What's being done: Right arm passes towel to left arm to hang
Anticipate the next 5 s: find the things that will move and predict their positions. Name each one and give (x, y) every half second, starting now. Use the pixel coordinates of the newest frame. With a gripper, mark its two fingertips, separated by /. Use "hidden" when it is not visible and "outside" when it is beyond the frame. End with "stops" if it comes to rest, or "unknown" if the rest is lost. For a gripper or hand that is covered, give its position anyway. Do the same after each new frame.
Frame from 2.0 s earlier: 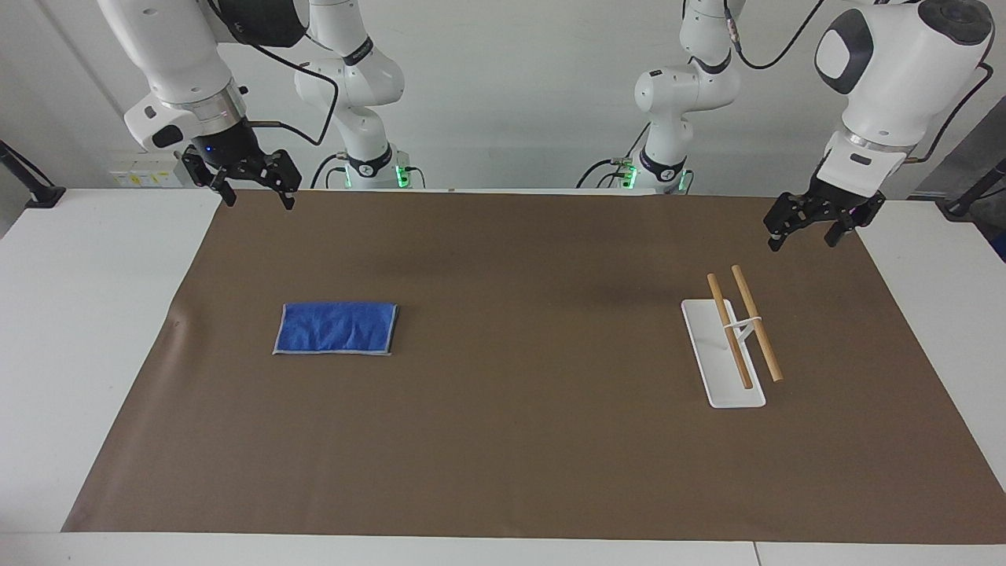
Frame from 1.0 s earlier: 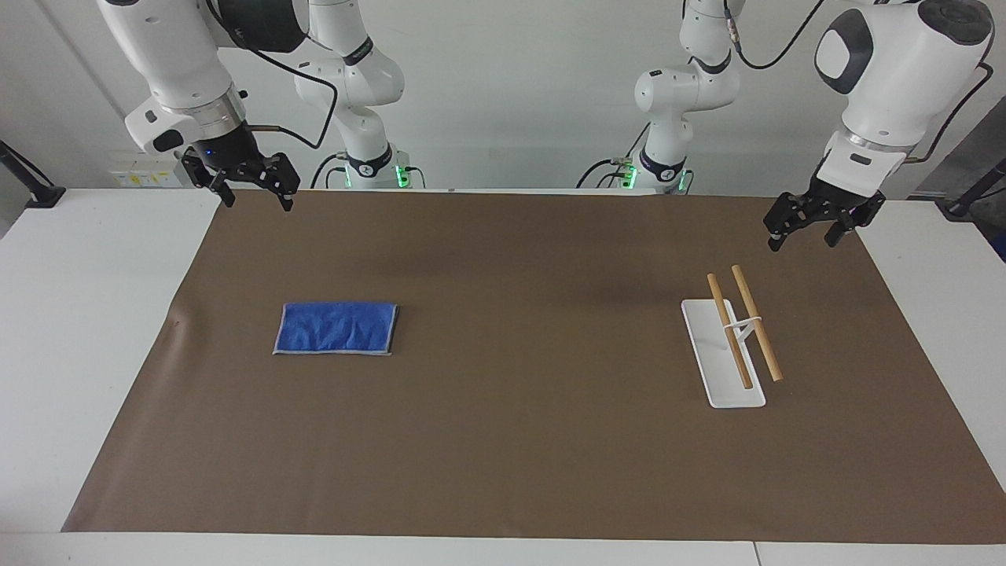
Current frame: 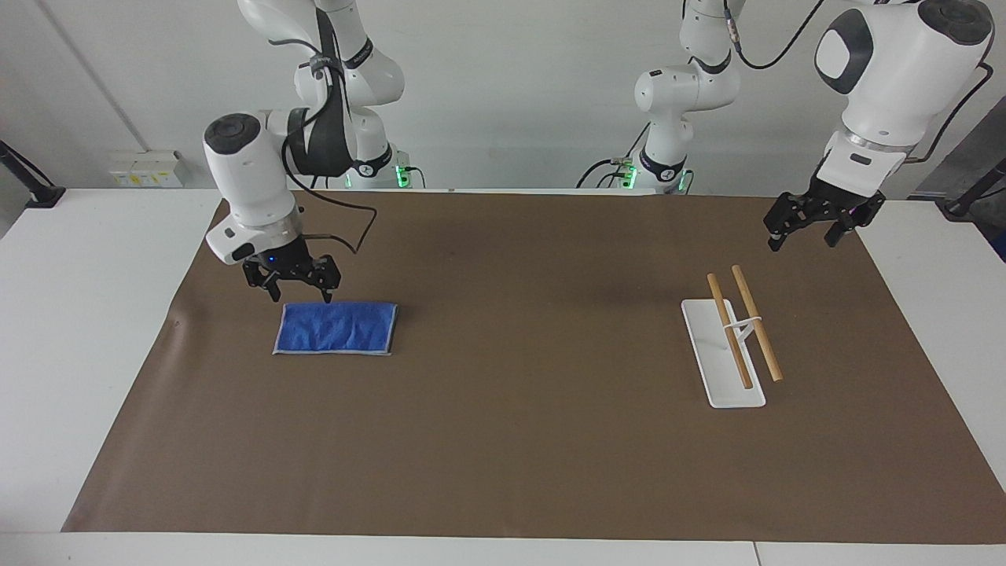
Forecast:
blue towel: (335, 329) (335, 329) (336, 329) (341, 332) (337, 336) (335, 324) (392, 306) (483, 294) (543, 287) (572, 277) (599, 274)
left gripper: (277, 300)/(329, 302) (289, 335)/(336, 333) (291, 336)/(330, 335) (313, 333)/(319, 333) (312, 324)/(319, 324) (324, 308)/(330, 308) (378, 298)/(384, 295) (464, 290)/(469, 286) (521, 286)/(526, 283) (550, 279)/(554, 275) (575, 278)/(580, 274)
right gripper: (773, 250)/(832, 245) (773, 250)/(832, 245) (773, 250)/(832, 245) (773, 250)/(832, 245) (773, 250)/(832, 245) (772, 250)/(830, 245) (761, 250)/(816, 246) (738, 279)/(767, 265) (725, 299)/(744, 283) (680, 301)/(694, 286) (647, 302)/(660, 287)

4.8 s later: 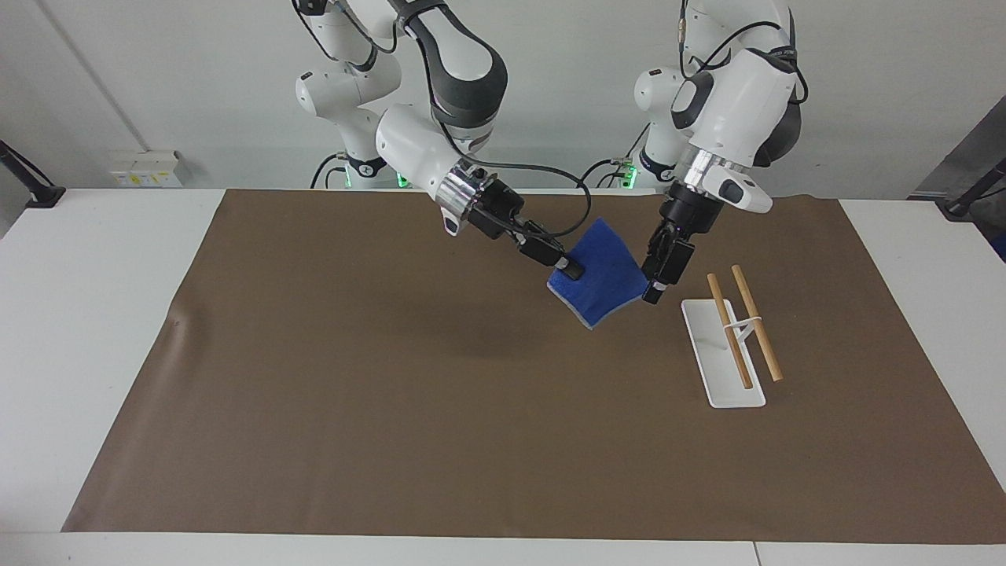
blue towel: (599, 274) (599, 274) (598, 275) (597, 281) (610, 301) (642, 323) (743, 341) (757, 340) (776, 337) (765, 346) (760, 350)
left gripper: (575, 278)/(580, 274) (575, 278)/(580, 274) (574, 280)/(579, 275) (568, 284)/(576, 278) (507, 314)/(525, 310) (437, 345)/(467, 341) (355, 351)/(406, 347) (274, 306)/(331, 309) (239, 232)/(295, 239) (235, 217)/(292, 225) (234, 214)/(291, 222)
right gripper: (649, 302)/(662, 286) (642, 302)/(655, 288) (637, 301)/(646, 292) (638, 300)/(644, 295) (651, 306)/(657, 301) (679, 313)/(686, 309) (774, 322)/(780, 319) (812, 318)/(818, 315) (838, 317)/(844, 313) (829, 335)/(835, 332) (826, 346)/(832, 341)

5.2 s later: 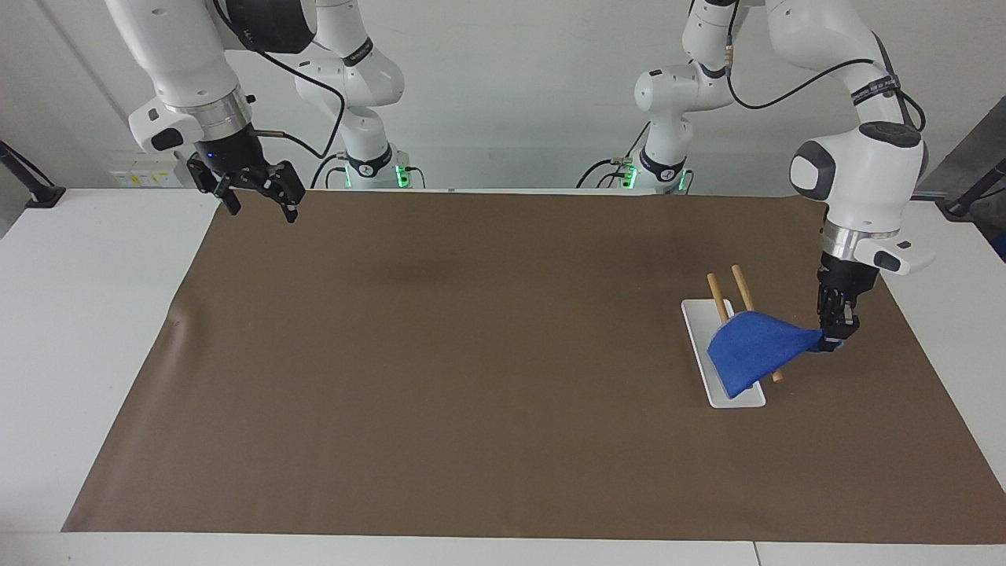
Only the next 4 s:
right gripper: (825, 349)/(832, 343) (851, 356)/(841, 331) (880, 343)/(869, 313) (854, 304)/(855, 275) (823, 261)/(846, 239) (804, 241)/(845, 231) (793, 236)/(842, 231) (777, 236)/(833, 232) (781, 234)/(836, 230)

